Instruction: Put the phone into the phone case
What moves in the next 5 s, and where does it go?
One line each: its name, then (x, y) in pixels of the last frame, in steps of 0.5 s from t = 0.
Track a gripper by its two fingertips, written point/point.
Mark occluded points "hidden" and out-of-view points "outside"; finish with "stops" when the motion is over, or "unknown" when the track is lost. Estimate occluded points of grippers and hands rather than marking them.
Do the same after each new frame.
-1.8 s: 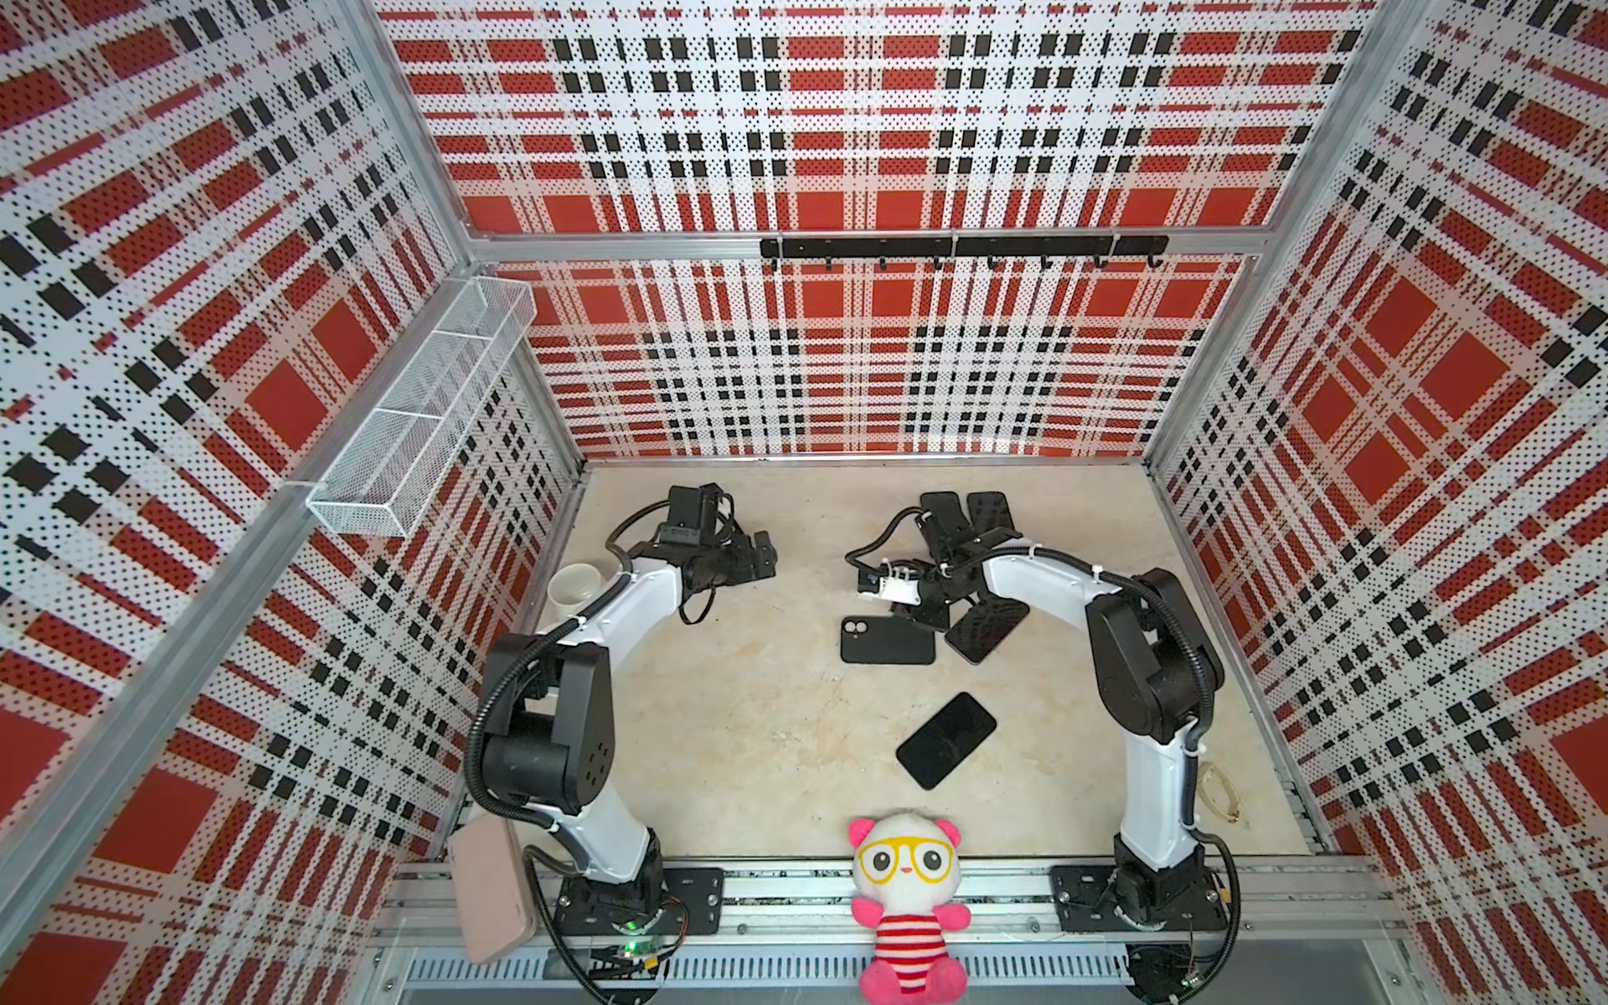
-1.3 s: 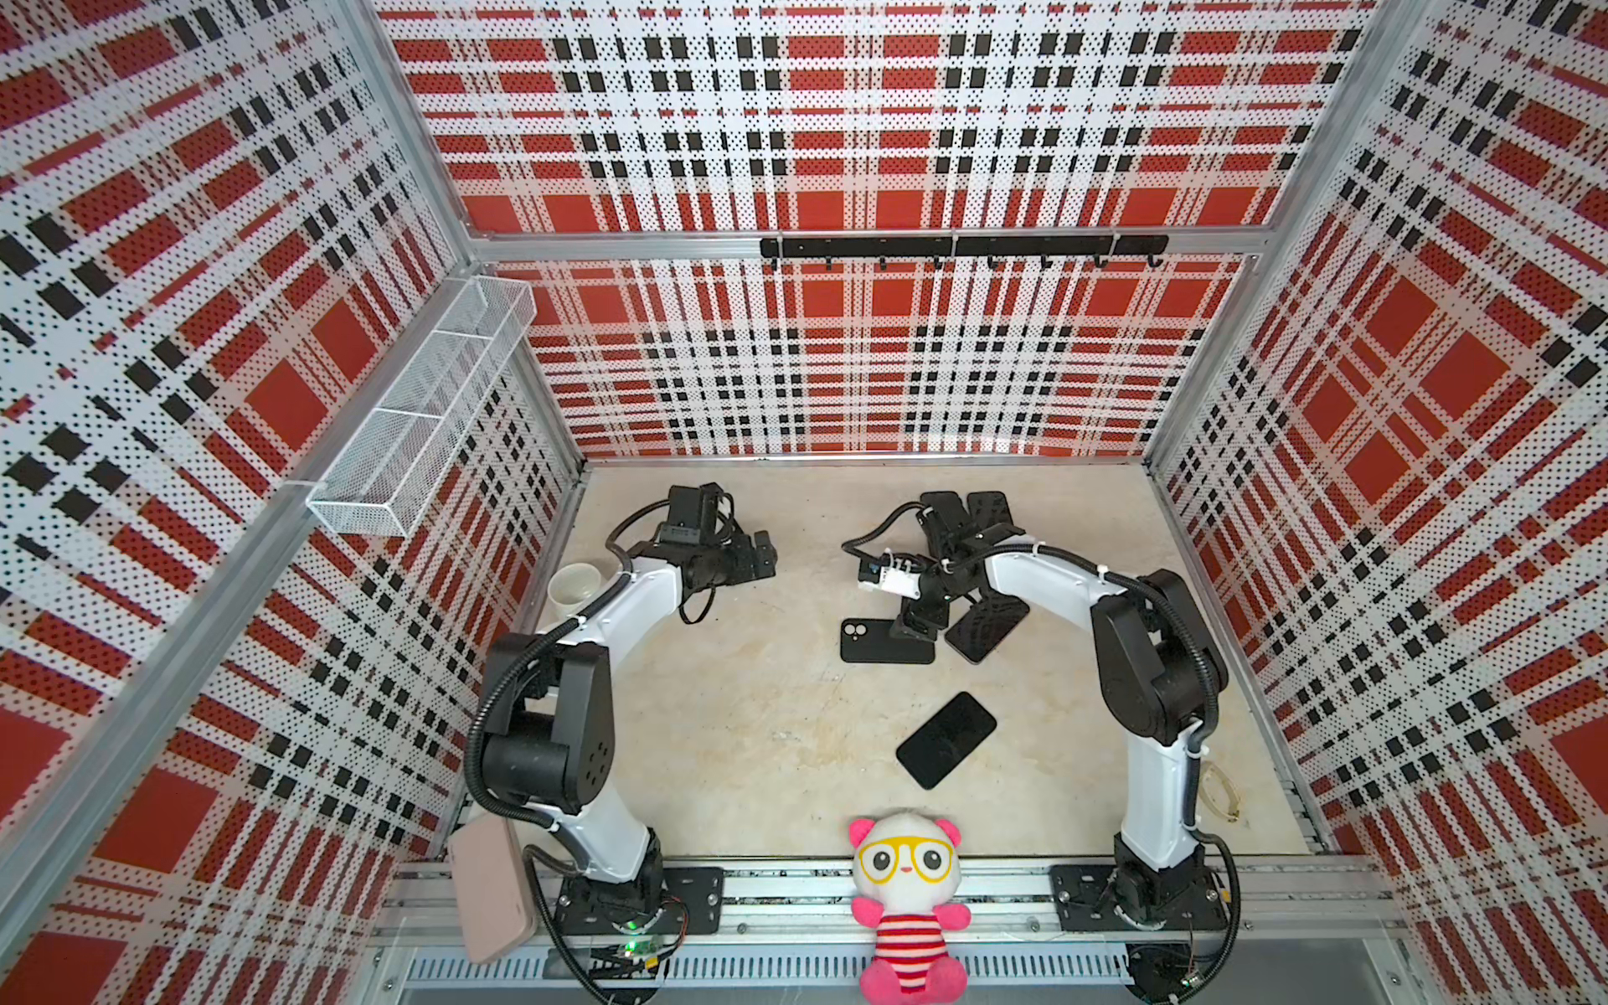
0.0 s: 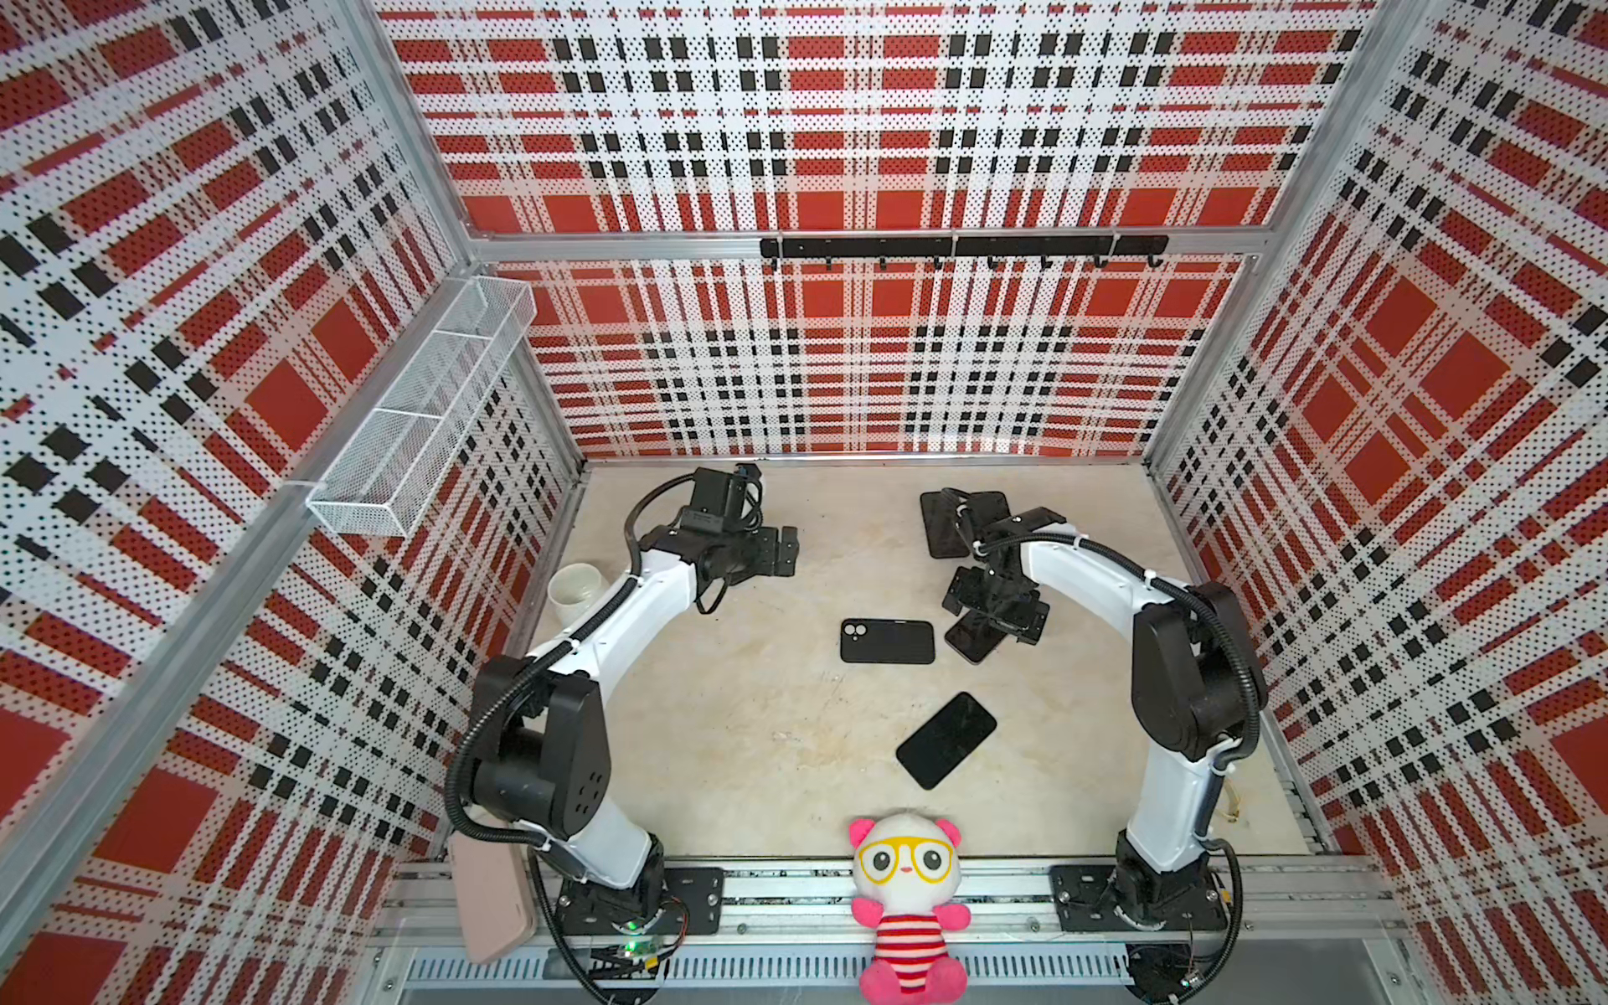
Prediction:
black smartphone: (987, 626) (987, 626) (989, 629) (990, 632) (998, 633) (996, 629) (978, 619) (956, 609) (934, 598) (913, 600) (901, 607)
robot's left gripper: (741, 545)/(798, 549) (743, 546)/(799, 550) (737, 543)/(794, 546) (728, 542)/(785, 543) (749, 548)/(801, 548) (780, 572)/(829, 570) (793, 589)/(841, 576) (817, 582)/(857, 566) (849, 593)/(876, 576) (868, 602)/(884, 591) (875, 598)/(884, 590)
robot's right gripper: (963, 612)/(1021, 637) (965, 618)/(1016, 651) (963, 613)/(1012, 645) (971, 622)/(1011, 645) (978, 630)/(1020, 644) (978, 635)/(1020, 633) (973, 638)/(1012, 628) (969, 629)/(999, 607) (939, 615)/(956, 582) (910, 615)/(911, 574) (907, 629)/(902, 588)

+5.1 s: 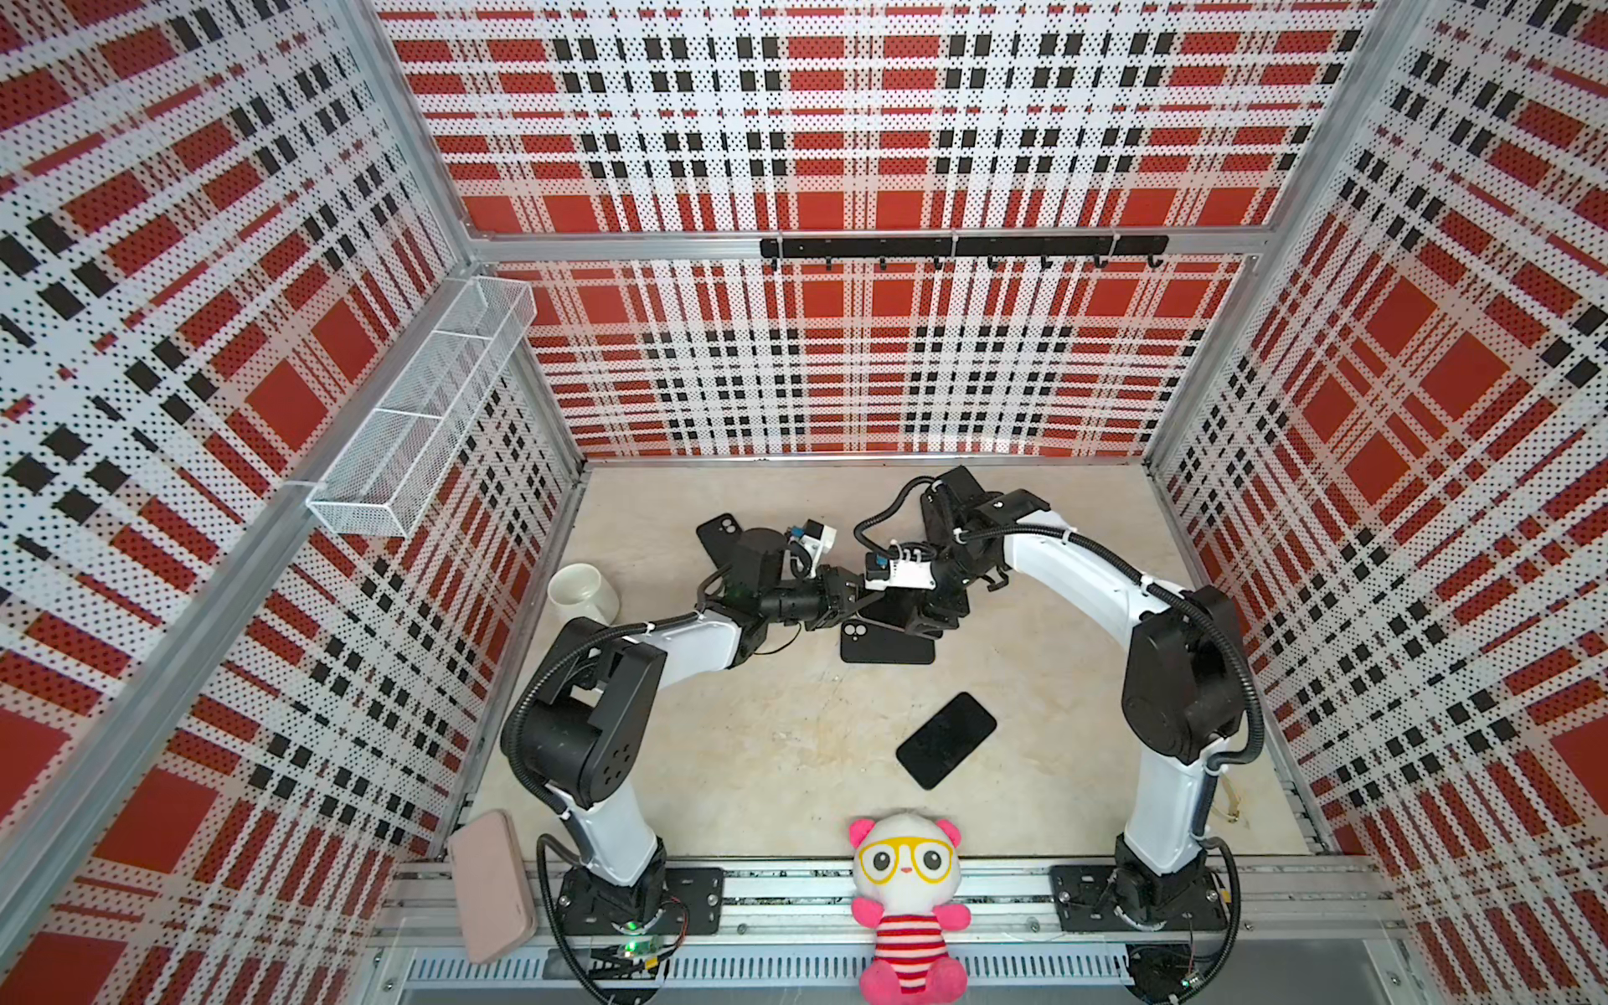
black smartphone: (900, 608) (897, 610) (883, 592) (884, 590) (909, 608) (914, 606) (920, 607) (925, 597) (934, 591) (939, 609) (925, 627)
robot's left gripper: (876, 598)/(883, 592) (874, 601)/(877, 599) (860, 586)/(864, 584) (859, 590)/(861, 588) (880, 602)/(881, 600) (887, 601)/(888, 599) (891, 604)/(892, 602) (896, 596)/(897, 595) (878, 605)/(890, 589) (828, 561)/(864, 550) (822, 622)/(851, 613)
robot's right gripper: (907, 630)/(902, 588) (909, 627)/(906, 586) (939, 577)/(980, 538) (967, 606)/(1006, 606) (943, 614)/(954, 624) (942, 616)/(946, 623) (948, 619)/(951, 624) (957, 609)/(958, 610) (969, 601)/(969, 602) (978, 613)/(980, 615) (949, 635)/(951, 637)

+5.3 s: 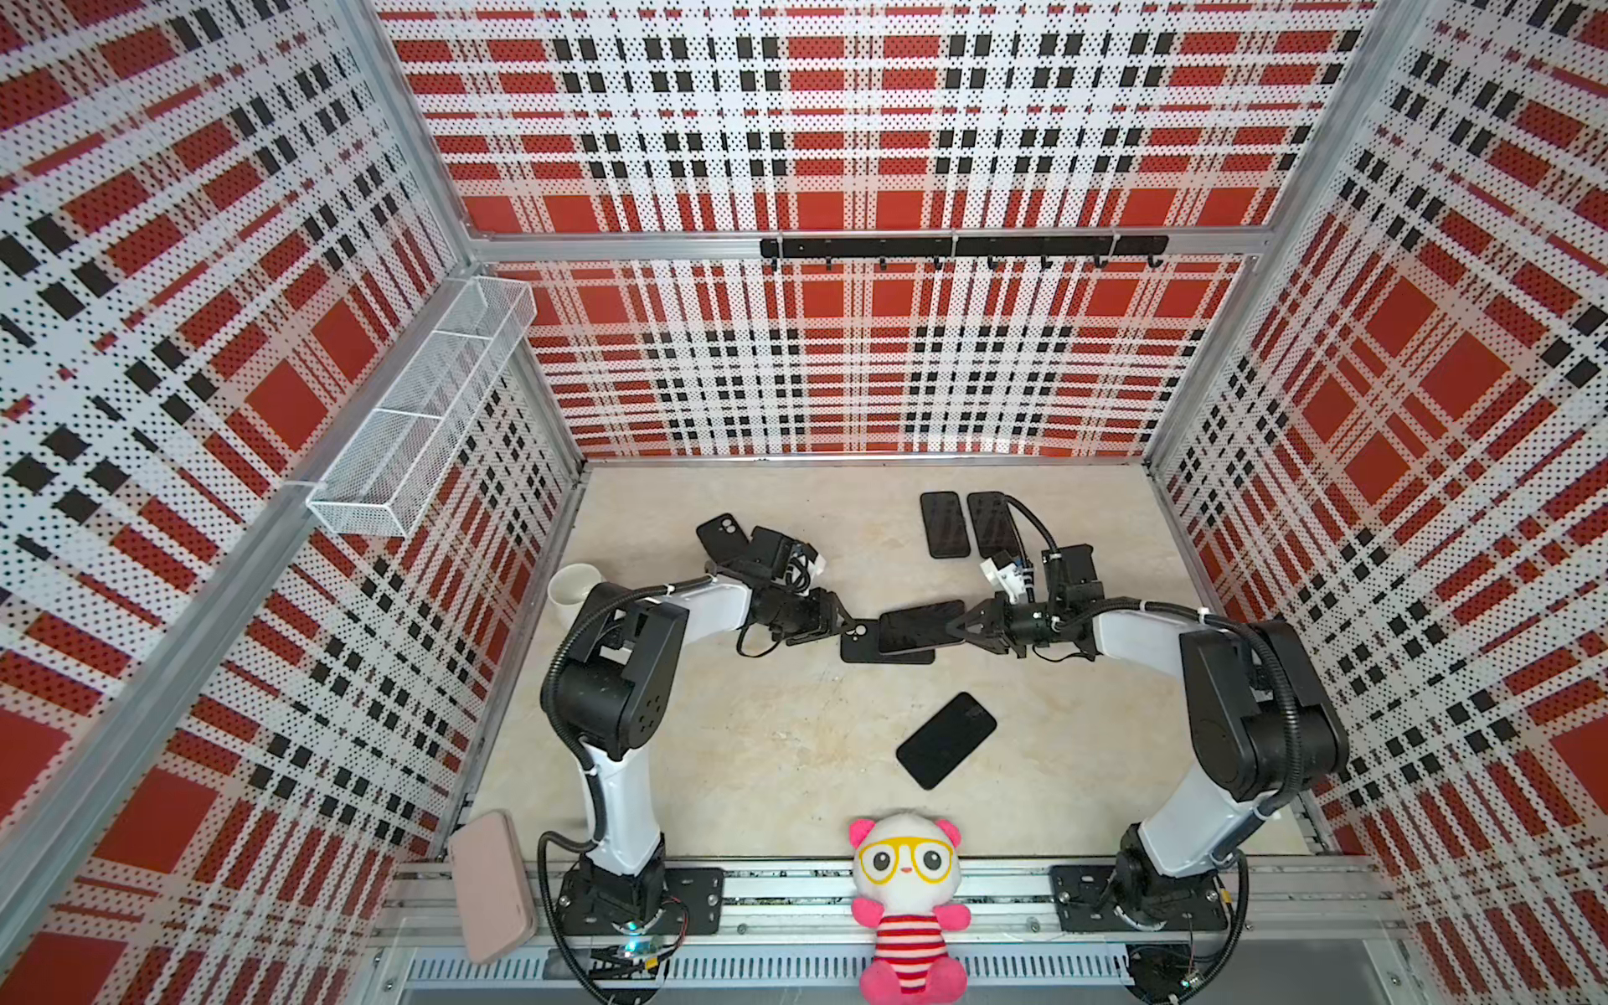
black smartphone: (922, 626) (915, 627) (904, 628) (890, 630) stops
robot's right gripper: (947, 630)/(949, 632) (939, 633)/(941, 636) (930, 634)/(932, 636) (915, 635)/(917, 637) (911, 634)/(914, 638) (915, 637)/(929, 643) (930, 638)/(948, 641) (933, 648)/(941, 650) (933, 651)/(938, 652) stops

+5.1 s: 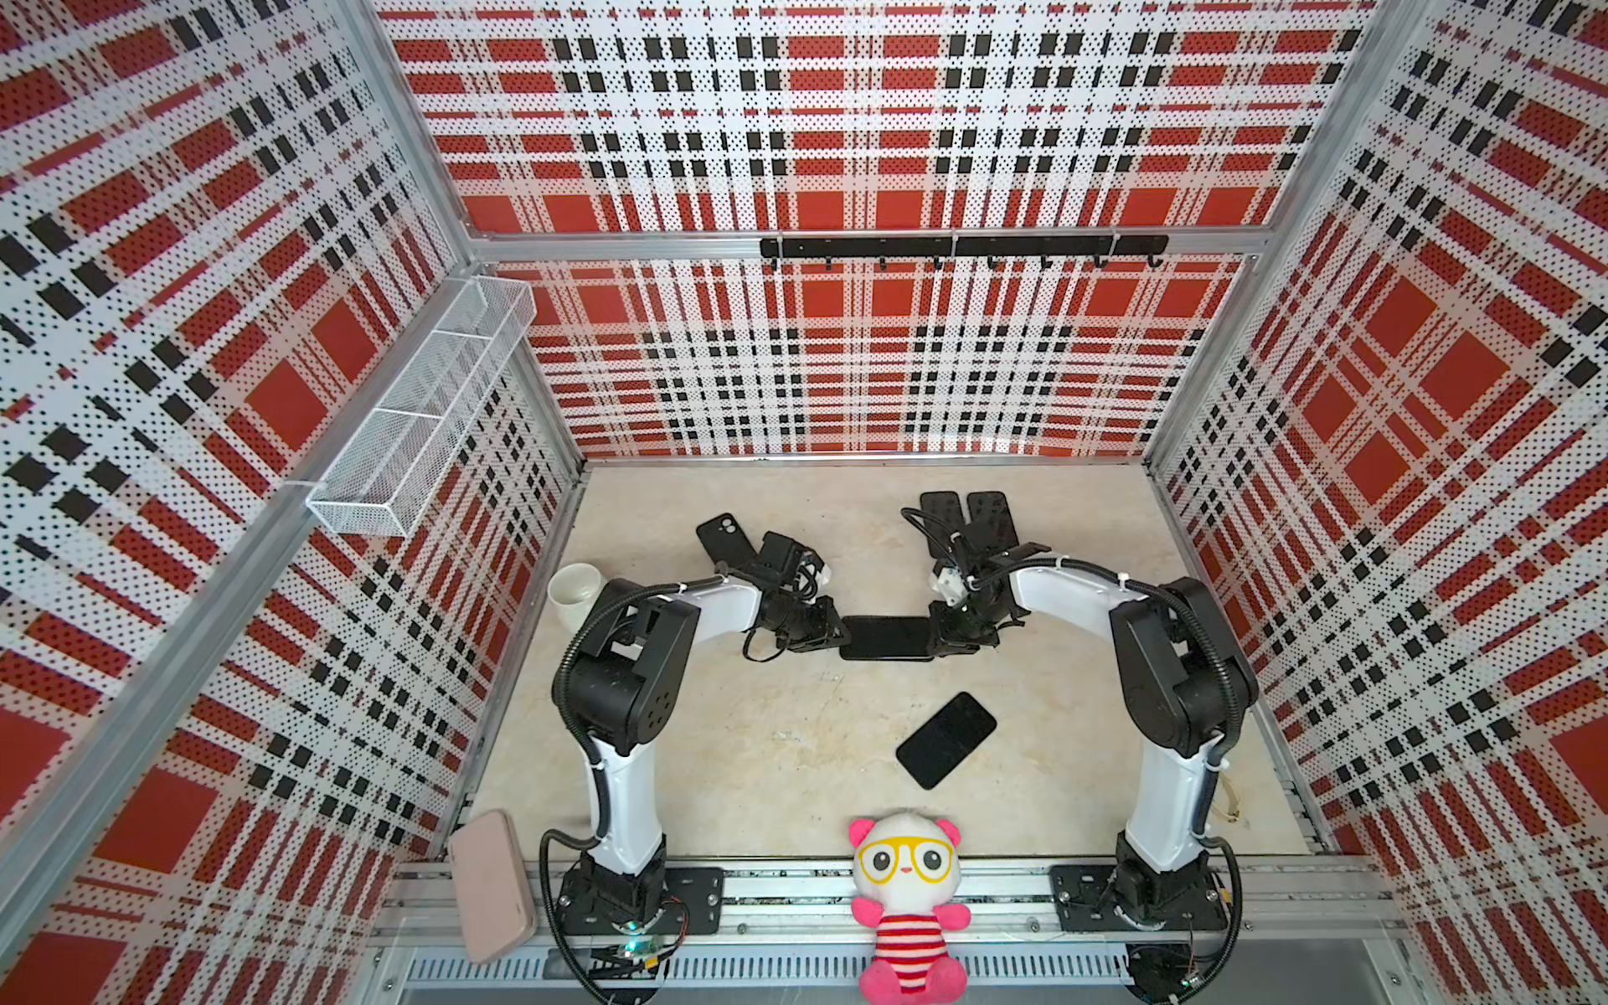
robot's right gripper: (928, 662)/(933, 662) (927, 665)/(933, 665) (919, 657)/(934, 655) (937, 650)/(955, 648) (925, 611)/(938, 609) (925, 621)/(937, 620) (926, 626)/(936, 624) (925, 636)/(934, 635) (923, 638)/(931, 635) (924, 631)/(935, 627) (934, 615)/(949, 613)

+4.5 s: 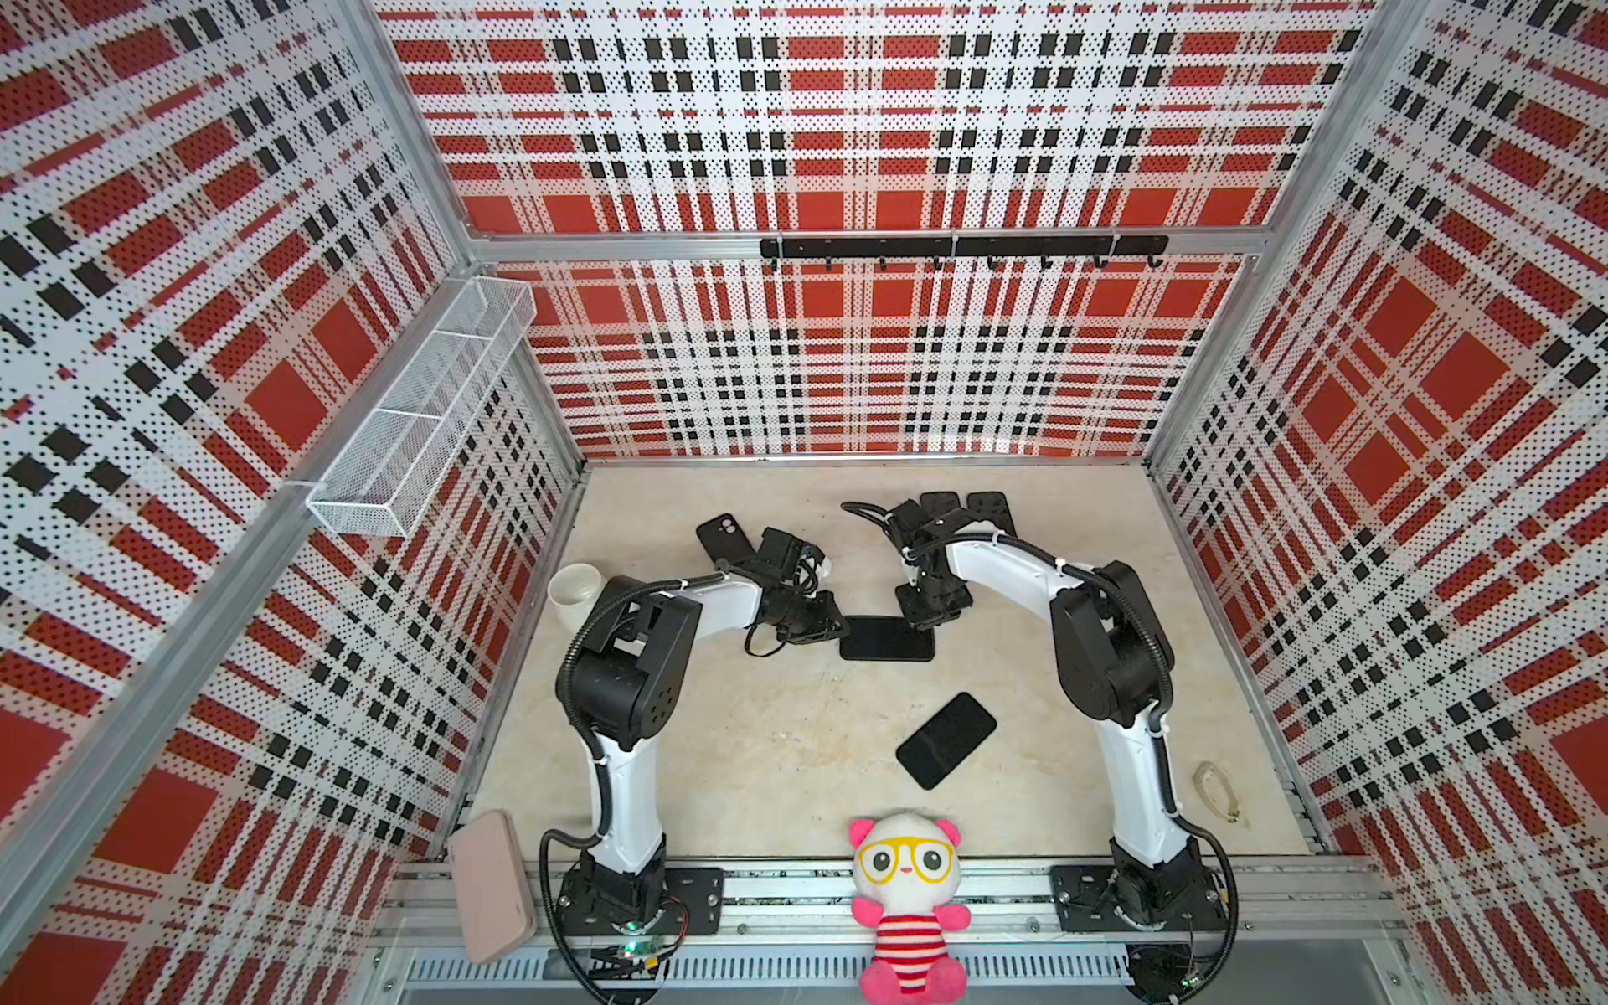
robot's left gripper: (842, 634)/(851, 632) (843, 634)/(852, 633) (843, 635)/(852, 633) (843, 635)/(852, 633) (843, 635)/(852, 633) (843, 635)/(852, 633) (843, 635)/(852, 633) (843, 634)/(851, 633) (842, 634)/(851, 632) (841, 633)/(849, 631) (816, 607)/(859, 601)
robot's right gripper: (924, 631)/(935, 627) (934, 615)/(949, 613) (929, 622)/(940, 620) (932, 636)/(937, 635) (930, 638)/(937, 637) (927, 623)/(938, 621) (927, 617)/(934, 616) (928, 628)/(933, 626) (921, 635)/(927, 633) (913, 604)/(924, 601) (936, 573)/(943, 571)

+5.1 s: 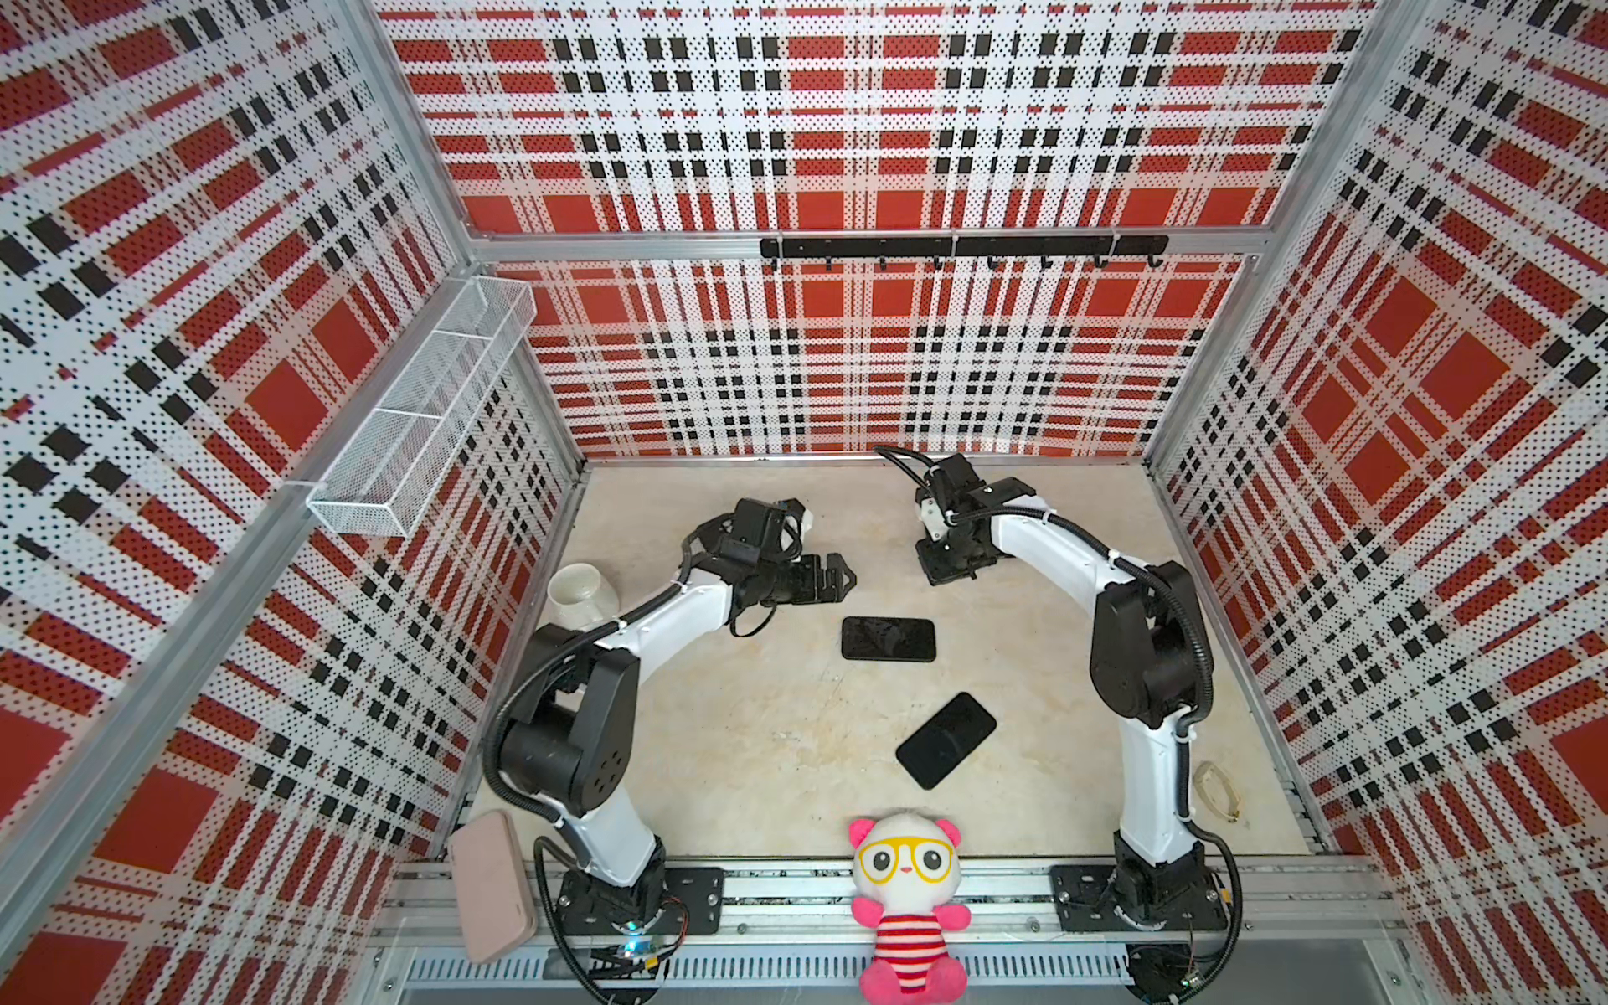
black smartphone: (889, 638) (889, 638) (880, 643) (870, 648) (863, 651) (862, 651) (862, 651) (864, 653) (875, 599) (888, 549) (895, 530)
black phone case: (889, 641) (889, 641) (880, 644) (870, 649) (863, 651) (862, 651) (862, 651) (864, 653) (875, 599) (888, 549) (895, 530)
robot's left gripper: (808, 587)/(856, 583) (817, 672)/(863, 662) (831, 675)/(869, 658) (836, 674)/(872, 656) (816, 671)/(858, 652) (828, 647)/(886, 638) (828, 663)/(886, 658) (836, 661)/(884, 656) (853, 623)/(897, 619) (861, 542)/(900, 537) (872, 534)/(917, 529)
robot's right gripper: (933, 574)/(938, 573) (921, 580)/(922, 580) (927, 609)/(928, 608) (926, 654)/(927, 653) (896, 672)/(898, 671) (926, 642)/(962, 638) (953, 659)/(994, 656) (952, 659)/(992, 655) (957, 651)/(997, 647) (963, 661)/(1003, 658) (962, 667)/(1003, 664)

